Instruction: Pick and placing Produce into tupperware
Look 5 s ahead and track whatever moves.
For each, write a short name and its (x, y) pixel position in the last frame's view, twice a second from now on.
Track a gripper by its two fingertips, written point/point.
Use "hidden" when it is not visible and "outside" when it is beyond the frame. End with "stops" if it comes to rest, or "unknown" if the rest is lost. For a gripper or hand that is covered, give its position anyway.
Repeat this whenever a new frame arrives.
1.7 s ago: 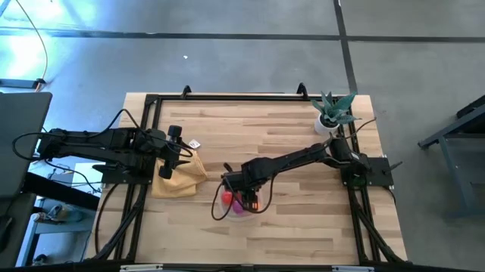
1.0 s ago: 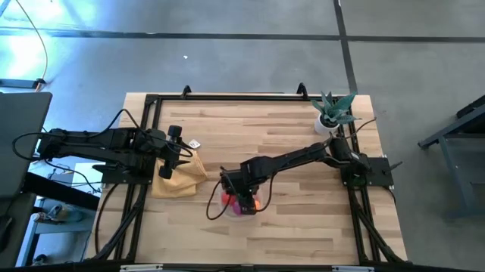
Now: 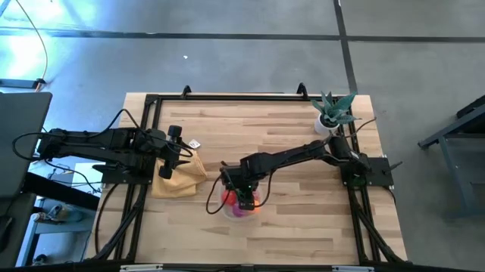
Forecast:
robot's right gripper: (243, 201)/(244, 190) (244, 200)/(246, 189) (244, 200)/(246, 189) (245, 200)/(247, 186) (242, 183)/(245, 168) (247, 199)/(250, 183) (251, 184)/(256, 168) (237, 185)/(240, 169) (265, 151)/(270, 139) (296, 162)/(299, 157) (276, 157)/(275, 152)

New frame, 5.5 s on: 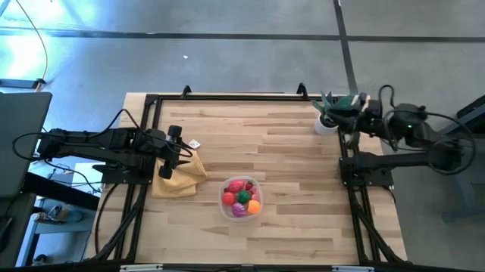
robot's left gripper: (193, 150)/(190, 162) (193, 150)/(190, 162) (193, 150)/(190, 162) (193, 150)/(191, 162) (193, 150)/(190, 162) (193, 150)/(190, 162) (193, 150)/(190, 162) (196, 155)/(192, 166) (198, 148)/(196, 160) (203, 134)/(204, 147) (187, 141)/(184, 155)
robot's right gripper: (324, 115)/(325, 111) (339, 113)/(339, 113) (349, 116)/(349, 116) (326, 126)/(326, 126) (312, 140)/(312, 140) (306, 145)/(306, 145) stops

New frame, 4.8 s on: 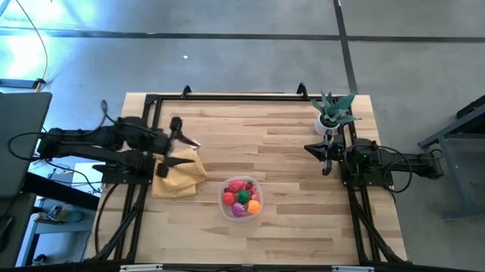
robot's left gripper: (202, 145)/(199, 159) (159, 126)/(159, 141) (156, 131)/(156, 145) (182, 158)/(181, 162) (190, 163)/(190, 164) stops

